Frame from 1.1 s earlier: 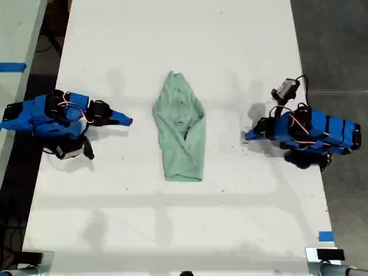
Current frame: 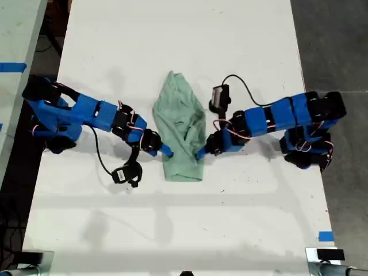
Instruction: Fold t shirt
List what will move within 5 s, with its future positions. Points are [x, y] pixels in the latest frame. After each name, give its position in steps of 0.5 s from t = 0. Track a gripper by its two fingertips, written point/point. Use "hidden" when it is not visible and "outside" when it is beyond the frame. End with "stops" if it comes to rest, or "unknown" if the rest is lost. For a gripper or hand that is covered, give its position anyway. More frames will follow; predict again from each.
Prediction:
robot's left gripper: [162, 155]/[171, 156] [171, 173]/[174, 173] [166, 183]/[166, 183] [170, 97]/[174, 95] [151, 78]/[152, 77] [117, 128]/[117, 127] [127, 136]/[128, 136] stops
robot's right gripper: [211, 152]/[224, 151] [199, 164]/[202, 164] [189, 172]/[191, 172] [198, 98]/[207, 100] [222, 90]/[228, 91] [247, 140]/[247, 140] [248, 146]/[248, 146] stops

